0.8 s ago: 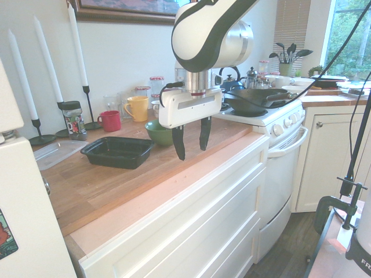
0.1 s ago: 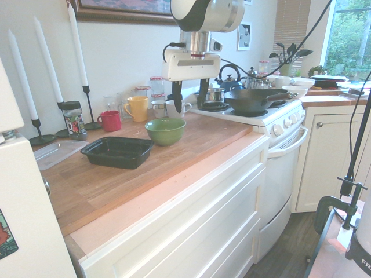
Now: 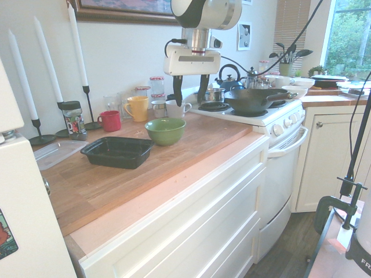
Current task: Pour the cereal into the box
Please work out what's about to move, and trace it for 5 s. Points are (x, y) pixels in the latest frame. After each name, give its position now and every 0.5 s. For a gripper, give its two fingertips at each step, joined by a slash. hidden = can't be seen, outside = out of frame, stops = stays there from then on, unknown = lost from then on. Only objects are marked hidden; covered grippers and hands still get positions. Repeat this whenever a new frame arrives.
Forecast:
green bowl: (166, 131) (166, 131) (166, 131) (167, 131) (168, 130) (165, 123) (159, 113) (152, 106) (139, 111) (137, 116) (134, 119)
brown cereal pieces: hidden hidden hidden hidden hidden hidden hidden (153, 112) (140, 120) (136, 127) (130, 141)
robot gripper with black fingers: (179, 107)/(199, 104) (179, 116)/(198, 114) (177, 128)/(196, 129) (179, 131)/(193, 132) (179, 133)/(188, 135) (176, 125)/(184, 126) (173, 113)/(179, 114) (167, 104)/(172, 104) (153, 104)/(157, 102) (148, 102)/(151, 99) (140, 100)/(143, 98)

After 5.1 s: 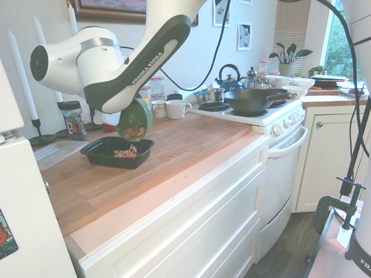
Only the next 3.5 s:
green bowl: (134, 119) (133, 119) (145, 116) (157, 113) (168, 115) (175, 122) stops
brown cereal pieces: (130, 144) (128, 153) stops
robot gripper with black fingers: (139, 100)/(142, 97) (136, 101)/(139, 98) (153, 104)/(157, 102) (169, 108)/(174, 105) (182, 115)/(187, 114) (186, 122)/(191, 124) (186, 124)/(192, 126) (185, 125)/(192, 127)

